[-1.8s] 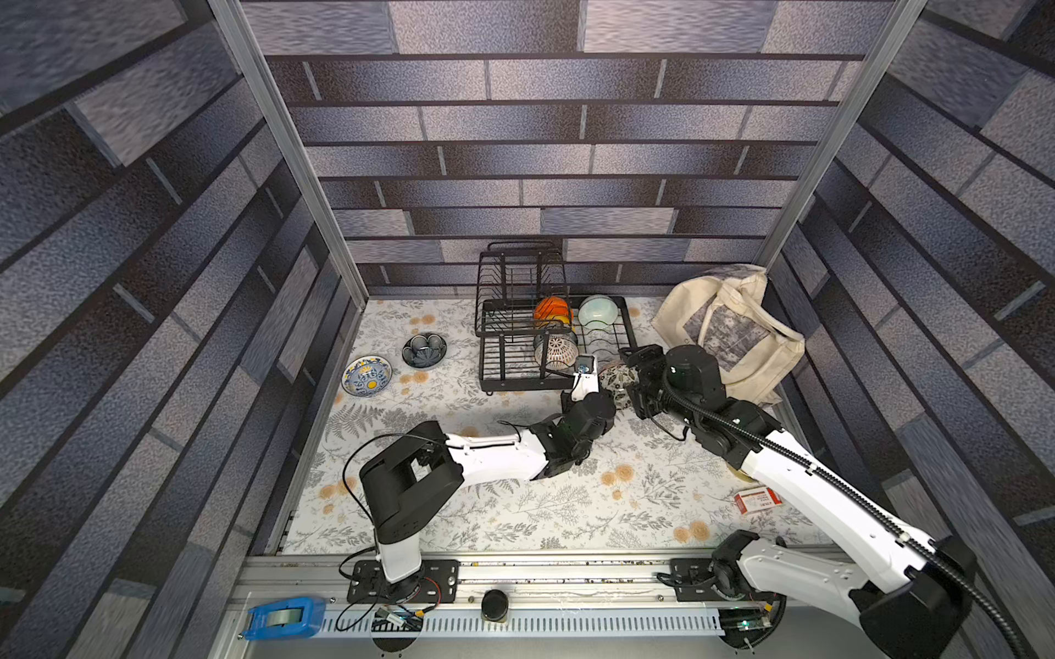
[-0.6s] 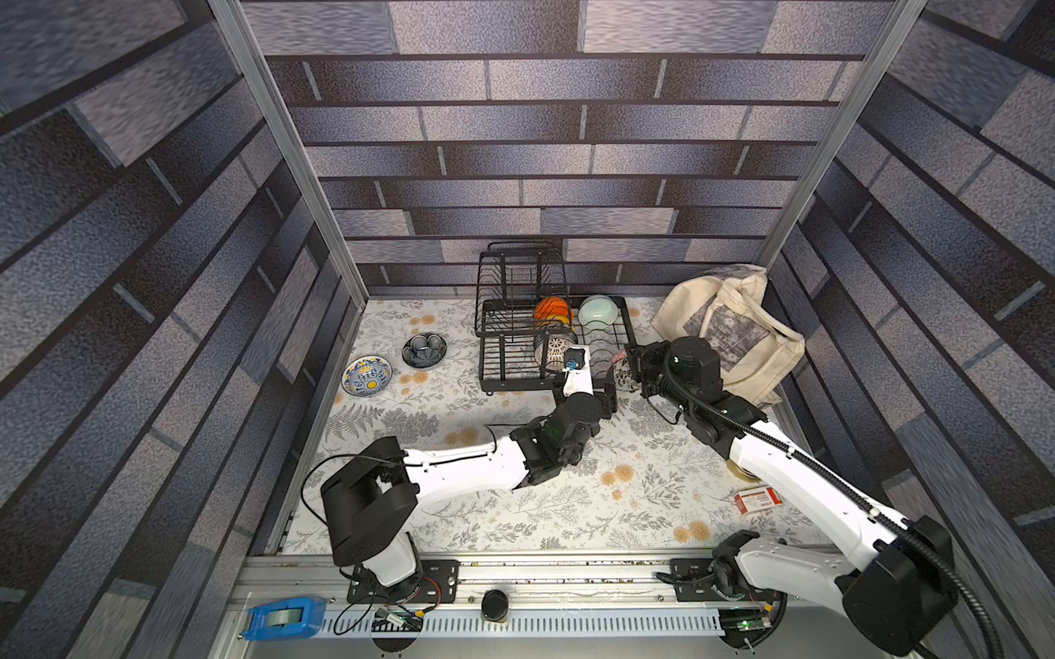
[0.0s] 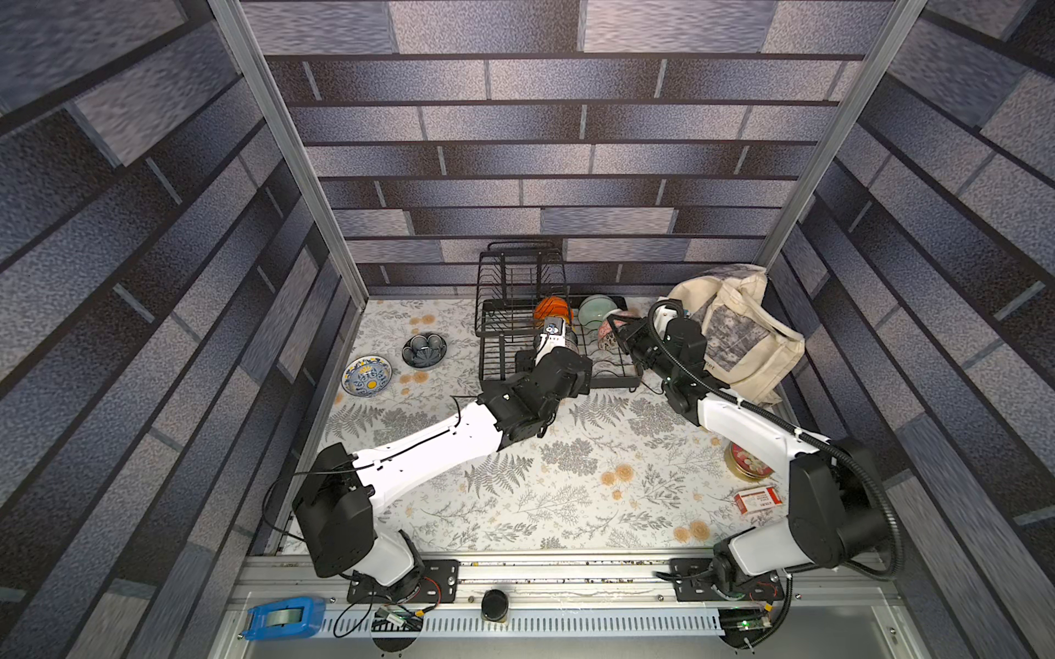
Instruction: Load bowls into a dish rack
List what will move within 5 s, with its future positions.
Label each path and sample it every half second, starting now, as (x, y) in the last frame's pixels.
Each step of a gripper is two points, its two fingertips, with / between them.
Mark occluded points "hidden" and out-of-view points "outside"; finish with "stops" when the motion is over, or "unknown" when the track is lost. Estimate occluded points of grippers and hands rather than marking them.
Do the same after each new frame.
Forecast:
black-and-white patterned bowl with pink interior: (617, 331) (608, 323) (601, 320) stops
robot's left gripper: (537, 353)/(582, 358) (534, 345)/(571, 370) (535, 355)/(566, 384) (536, 350)/(570, 378) stops
robot's right gripper: (609, 317)/(610, 319) (599, 315)/(600, 316) (595, 306)/(595, 308) (592, 309)/(593, 310) (593, 305)/(594, 306) (597, 307)/(597, 309) (595, 305)/(596, 309) (593, 304)/(594, 311) (592, 304)/(594, 316) (591, 301)/(595, 318) (594, 290)/(599, 315)

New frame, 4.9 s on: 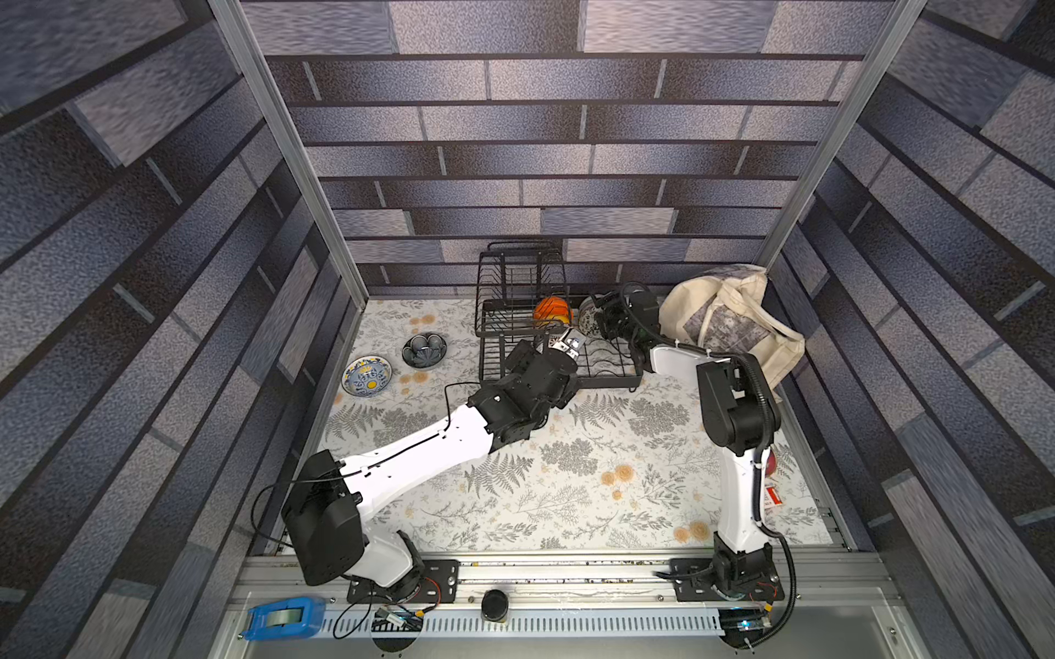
dark blue-grey bowl: (424, 349) (424, 349) (424, 349) (424, 349) (424, 349) (425, 349) (446, 367) (480, 397) (514, 427) (533, 431) (546, 428)
robot's left gripper: (530, 345)/(567, 372) (529, 346)/(566, 373) (438, 319)/(486, 322) (407, 357)/(445, 342) (431, 350)/(460, 346) (438, 360)/(445, 361) (443, 382)/(445, 383) (456, 418)/(459, 418) (525, 435)/(528, 436) (561, 438)/(568, 441) (549, 431)/(573, 442)
robot's right gripper: (593, 291)/(598, 312) (604, 292)/(615, 320) (608, 322)/(631, 338) (550, 383)/(578, 365) (533, 403)/(560, 379) (534, 401)/(562, 378) (537, 397)/(567, 375) (541, 391)/(573, 371) (596, 386)/(634, 378) (623, 402)/(661, 405) (626, 400)/(664, 407)

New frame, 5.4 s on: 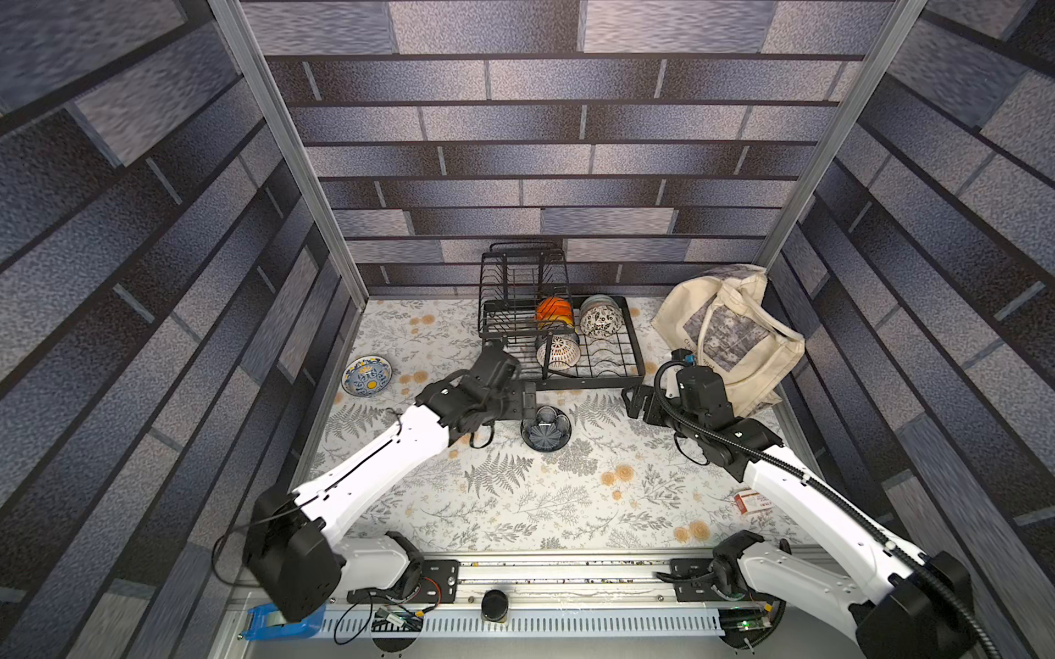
dark blue-grey bowl: (546, 428) (546, 428) (546, 428) (542, 430) (557, 418) (564, 422) (564, 422) (560, 417) (556, 413) (580, 411) (586, 405)
robot's left gripper: (492, 401)/(535, 399) (466, 453)/(494, 430) (471, 453)/(497, 429) (475, 456)/(502, 433) (501, 451)/(536, 438) (527, 428)/(554, 423) (540, 425)/(552, 423) (544, 423)/(547, 422) (527, 420)/(530, 419) (558, 411)/(562, 411) (572, 404)/(575, 404)
robot's right gripper: (624, 392)/(661, 399) (576, 420)/(605, 422) (555, 426)/(572, 427) (560, 432)/(562, 432) (575, 418)/(578, 418) (582, 419)/(585, 419) (583, 418)/(586, 418) (579, 416)/(587, 417) (568, 394)/(603, 407) (593, 376)/(615, 411) (589, 379)/(596, 407)

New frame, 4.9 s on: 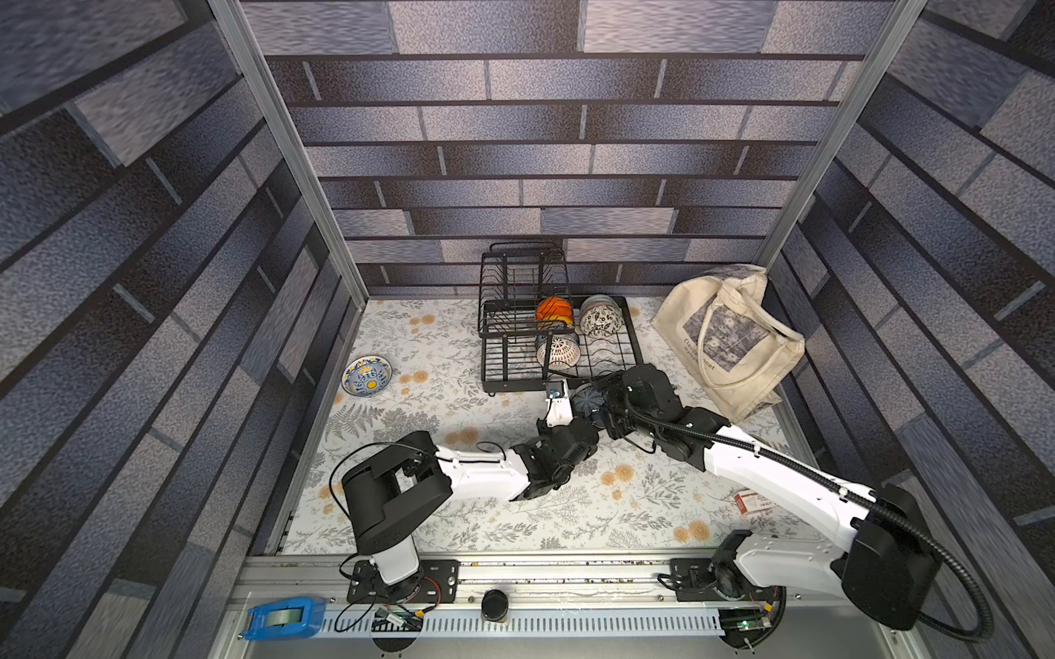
dark blue-grey bowl: (587, 405) (584, 403) (584, 399) (588, 397) (602, 389) (622, 361) (622, 340) (612, 329) (603, 325) stops
robot's left gripper: (570, 405)/(573, 405) (574, 405)/(578, 406) (563, 401)/(571, 401) (549, 395)/(582, 392) (532, 394)/(573, 387) (539, 379)/(583, 381) (557, 370)/(603, 379) (544, 364)/(587, 368) (537, 365)/(578, 366) stops
robot's right gripper: (591, 379)/(599, 411) (591, 379)/(593, 390) (580, 376)/(580, 379) (585, 372)/(585, 375) (597, 371)/(597, 374) (617, 351)/(618, 353) (609, 328)/(611, 329) (602, 318)/(604, 319) stops

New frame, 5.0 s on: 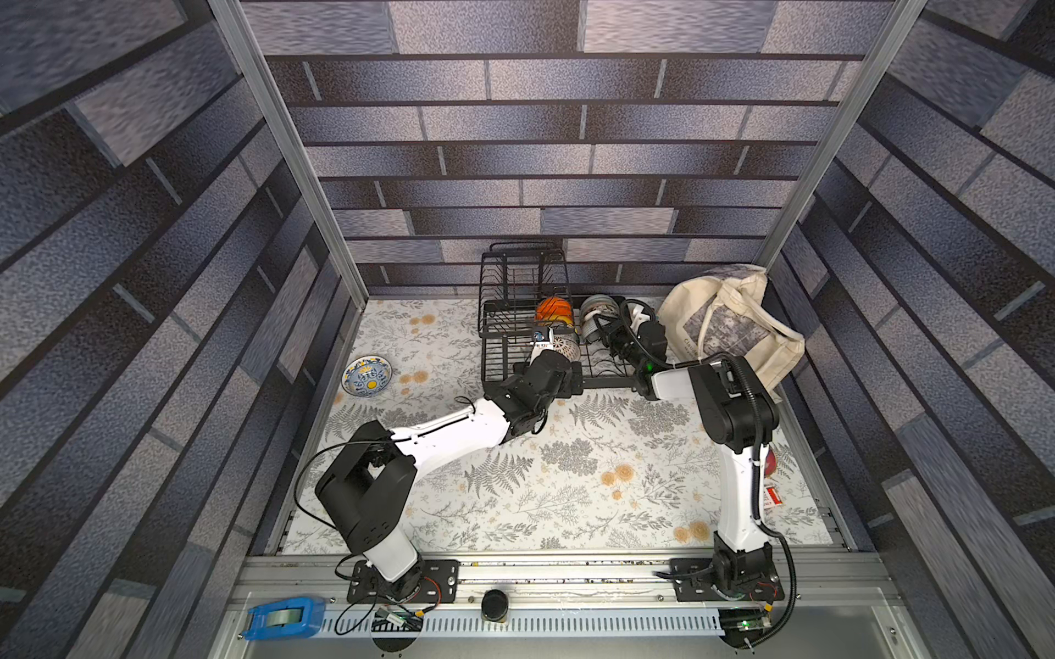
robot's left gripper: (537, 366)/(578, 365) (538, 366)/(578, 366) (538, 367)/(578, 366) (538, 367)/(578, 366) (538, 367)/(578, 366) (539, 368)/(580, 368) (535, 371)/(577, 372) (489, 372)/(533, 369) (391, 380)/(432, 362) (374, 389)/(409, 374) (378, 379)/(397, 372)
robot's right gripper: (597, 315)/(597, 316) (600, 315)/(600, 317) (600, 316)/(600, 320) (601, 316)/(601, 322) (601, 316)/(601, 327) (601, 312)/(601, 327) (609, 298)/(609, 322) (620, 305)/(633, 329) (570, 336)/(599, 333) (525, 359)/(557, 340) (530, 360)/(565, 343)

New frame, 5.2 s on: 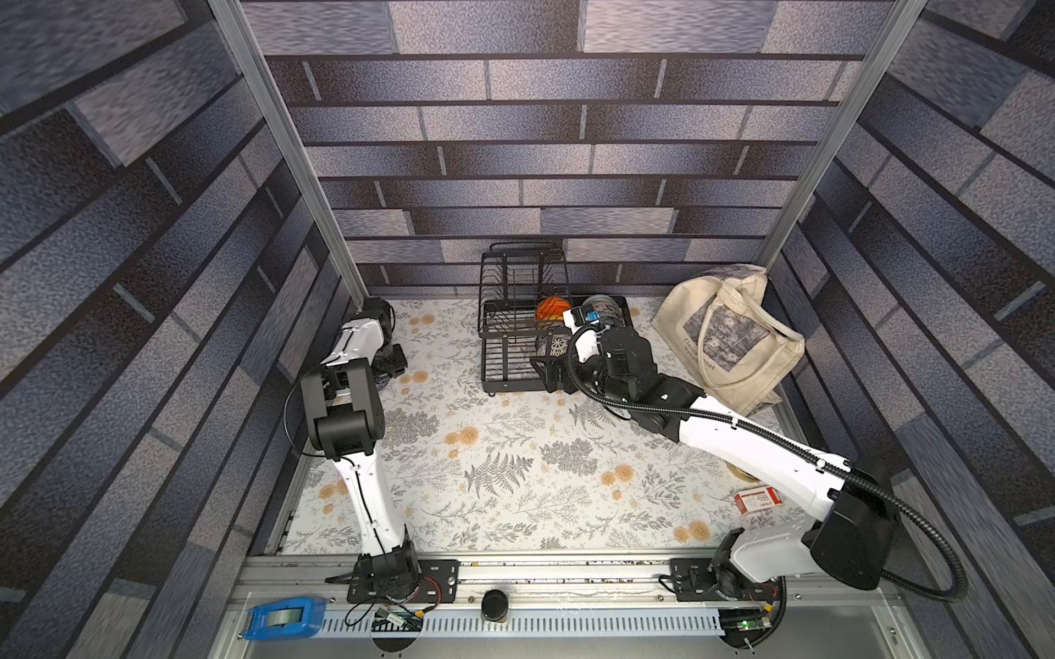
blue and yellow patterned bowl: (368, 376) (376, 385) (445, 412) (514, 429) (542, 433) (542, 431) (542, 430) (542, 430) (541, 428) (550, 419) (556, 414)
robot's left gripper: (380, 381)/(395, 376) (391, 377)/(393, 377) (475, 412)/(477, 412) (545, 439)/(547, 439) (559, 437)/(562, 438) (543, 423)/(574, 435) (512, 404)/(553, 403) (489, 430)/(518, 410) (496, 431)/(522, 409) (511, 444)/(542, 427) (525, 432)/(548, 422)
robot's right gripper: (531, 359)/(567, 343) (539, 355)/(578, 341) (576, 361)/(618, 347) (616, 356)/(658, 356) (629, 364)/(670, 369) (627, 369)/(668, 376) (609, 385)/(646, 391) (567, 433)/(595, 433) (556, 430)/(568, 430) (563, 420)/(565, 420) (579, 410)/(581, 410)

